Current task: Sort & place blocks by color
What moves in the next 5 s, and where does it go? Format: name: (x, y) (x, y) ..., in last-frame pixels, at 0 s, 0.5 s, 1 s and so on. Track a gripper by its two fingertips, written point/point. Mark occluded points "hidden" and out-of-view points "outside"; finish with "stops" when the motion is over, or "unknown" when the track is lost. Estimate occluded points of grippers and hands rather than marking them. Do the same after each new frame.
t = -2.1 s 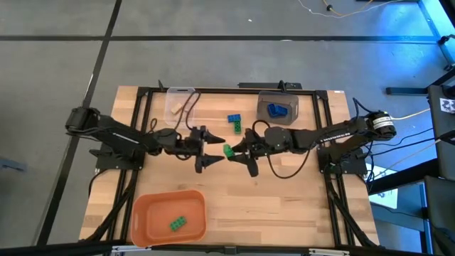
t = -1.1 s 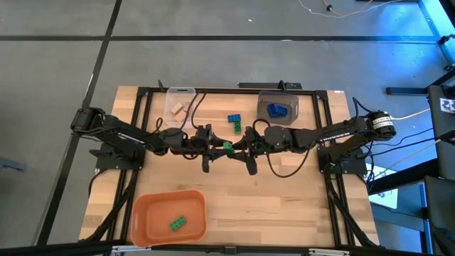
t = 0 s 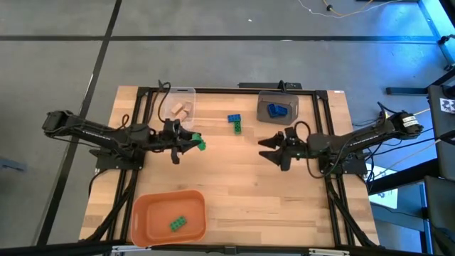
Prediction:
green toy brick: (198, 142) (194, 156) (169, 198) hidden (191, 212) (188, 221) (187, 227) stops
robot's left gripper: (201, 136)/(201, 141) (201, 151)/(200, 156) (171, 200)/(170, 207) (166, 203)/(166, 216) (181, 184)/(180, 200) (199, 160)/(203, 176) (221, 134)/(223, 144) (201, 116)/(203, 126) (200, 118)/(200, 127) (200, 118)/(200, 126) (213, 134)/(214, 144)
robot's right gripper: (259, 153)/(258, 143) (259, 153)/(258, 143) (259, 158)/(258, 148) (259, 159)/(258, 148) (259, 159)/(258, 148) (258, 157)/(258, 147) (249, 149)/(254, 137) (231, 133)/(245, 128) (231, 130)/(245, 129) (248, 141)/(254, 139) (256, 162)/(257, 157)

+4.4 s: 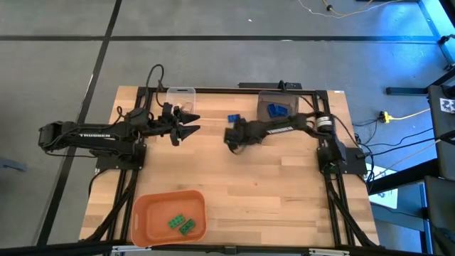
green toy brick: hidden hidden (257, 157) (254, 162) (254, 161) (237, 156) (194, 173) (163, 210) (163, 217) stops
robot's left gripper: (200, 117)/(200, 126) (207, 127)/(207, 136) (240, 147)/(241, 161) (252, 156)/(253, 169) (252, 156)/(253, 163) (243, 147)/(244, 153) (198, 163)/(199, 168) (158, 212)/(158, 218) (165, 206)/(168, 222) (197, 121)/(205, 136) (209, 131)/(211, 143)
robot's right gripper: (242, 137)/(247, 135) (256, 161)/(258, 158) (256, 163)/(256, 157) (255, 169)/(254, 162) (254, 169)/(253, 163) (257, 172)/(256, 155) (265, 168)/(266, 155) (265, 168)/(266, 155) (265, 168)/(266, 155) (263, 156)/(261, 141) (262, 153)/(262, 138)

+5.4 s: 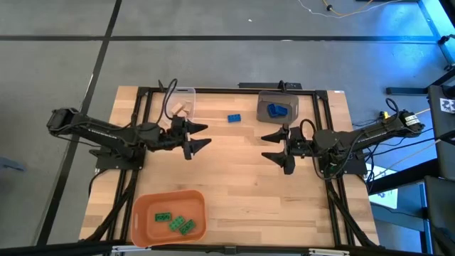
robot's left gripper: (208, 127)/(211, 139) (206, 123)/(211, 135) (204, 119)/(210, 131) (202, 115)/(209, 126) (201, 111)/(209, 122) (201, 111)/(209, 122) (201, 110)/(209, 120) (201, 110)/(208, 120) (200, 109)/(208, 118) (199, 105)/(207, 113) (199, 105)/(207, 113)
robot's right gripper: (262, 154)/(261, 138) (249, 141)/(255, 129) (233, 129)/(237, 115) (232, 112)/(232, 112) (232, 115)/(232, 115) (222, 112)/(222, 112) (229, 117)/(229, 117) (226, 131)/(226, 131) (249, 167)/(249, 167) (275, 182)/(276, 180) (287, 187)/(276, 174)

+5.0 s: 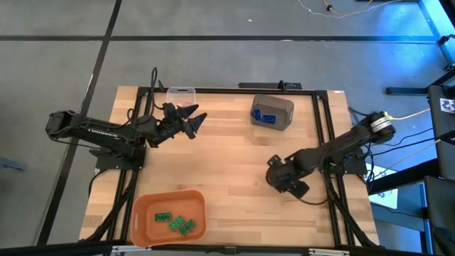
blue toy brick: hidden hidden (275, 176) (252, 146) (245, 137) (245, 138) (253, 126) (262, 114) (269, 105) hidden hidden
robot's left gripper: (199, 105)/(207, 113) (199, 105)/(207, 113) (200, 106)/(208, 115) (208, 127)/(208, 142) (197, 116)/(199, 129) stops
robot's right gripper: (287, 187)/(276, 174) (283, 185)/(277, 175) (278, 181)/(279, 175) (249, 149)/(251, 145) (242, 140)/(241, 135) (242, 142)/(241, 137) (242, 142)/(241, 136) (242, 137)/(241, 132) (273, 110)/(278, 107) (271, 110)/(282, 105) (265, 115)/(276, 110)

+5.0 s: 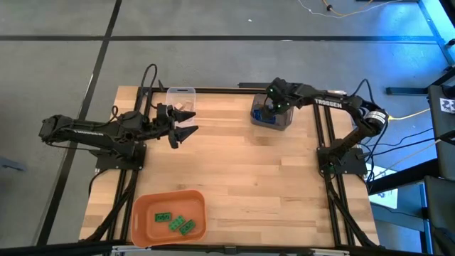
blue toy brick: hidden (270, 117) hidden (273, 127) stops
robot's left gripper: (196, 114)/(198, 126) (196, 114)/(198, 126) (196, 115)/(198, 127) (197, 118)/(199, 131) (198, 119)/(199, 132) (197, 118)/(199, 130) (197, 118)/(198, 130) (197, 117)/(198, 129) (197, 117)/(199, 129) (198, 122)/(199, 134) (187, 127)/(187, 128)
robot's right gripper: (265, 115)/(276, 110) (268, 118)/(281, 115) (261, 113)/(274, 110) (264, 124)/(269, 114) (266, 144)/(264, 129) (274, 137)/(273, 134) (283, 137)/(283, 137) (288, 137)/(288, 137) (284, 143)/(284, 143) (283, 151)/(283, 150) (283, 151)/(283, 150)

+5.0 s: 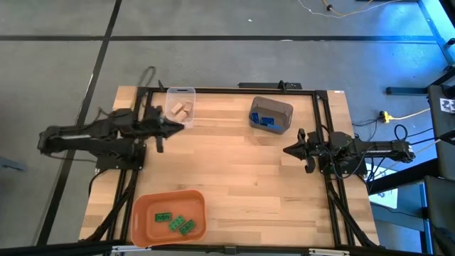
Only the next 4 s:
robot's left gripper: (187, 127)/(187, 128) (172, 128)/(172, 128) (180, 148)/(180, 148) (181, 153)/(181, 153) stops

